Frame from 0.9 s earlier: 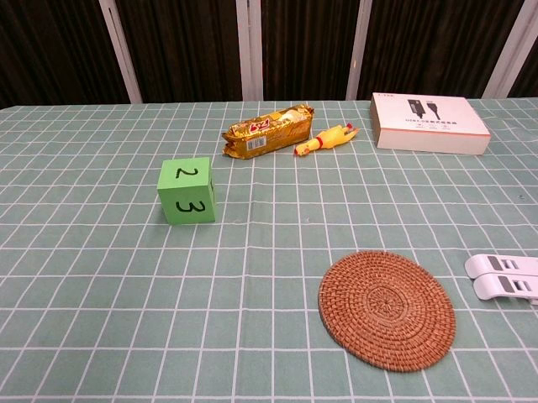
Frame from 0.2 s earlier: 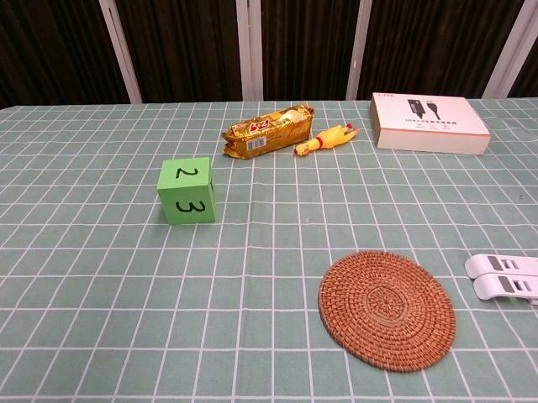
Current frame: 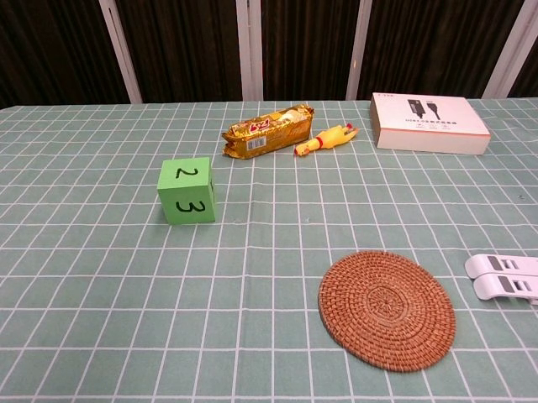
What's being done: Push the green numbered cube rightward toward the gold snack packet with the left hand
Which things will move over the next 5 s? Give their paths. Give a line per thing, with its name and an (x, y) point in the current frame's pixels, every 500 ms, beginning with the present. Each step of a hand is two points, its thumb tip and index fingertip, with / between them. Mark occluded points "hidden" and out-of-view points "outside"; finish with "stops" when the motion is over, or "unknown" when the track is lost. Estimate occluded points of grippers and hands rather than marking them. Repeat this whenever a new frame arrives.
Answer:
green numbered cube: (187, 191) (187, 191) (187, 191) (187, 191) (187, 191) (187, 191) (188, 191) (200, 192) (213, 192) (221, 189) (227, 191)
left robot hand: outside outside (0, 115)/(19, 116) (45, 150)/(82, 159) (97, 181)/(127, 190) (112, 193)/(139, 200) (132, 188)/(159, 194) (145, 195)/(175, 201) (169, 200)/(198, 207) (193, 198)/(219, 203) (214, 201)/(239, 204)

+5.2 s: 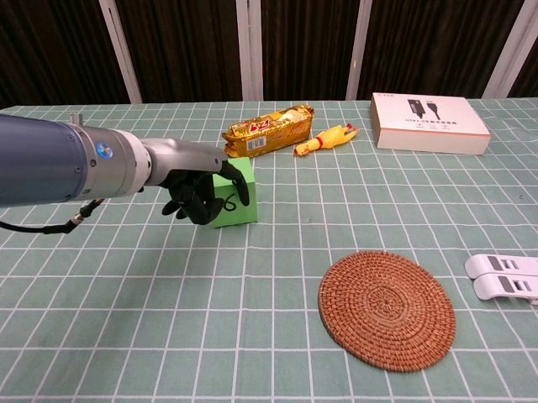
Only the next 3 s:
green numbered cube: (230, 192) (233, 193) (232, 180) (232, 176) stops
left robot hand: (223, 201)/(246, 205) (240, 198)/(261, 201) (232, 177)/(249, 178) (237, 168)/(252, 168) (250, 162)/(263, 161) (269, 142)/(282, 131) (192, 76)/(210, 48)

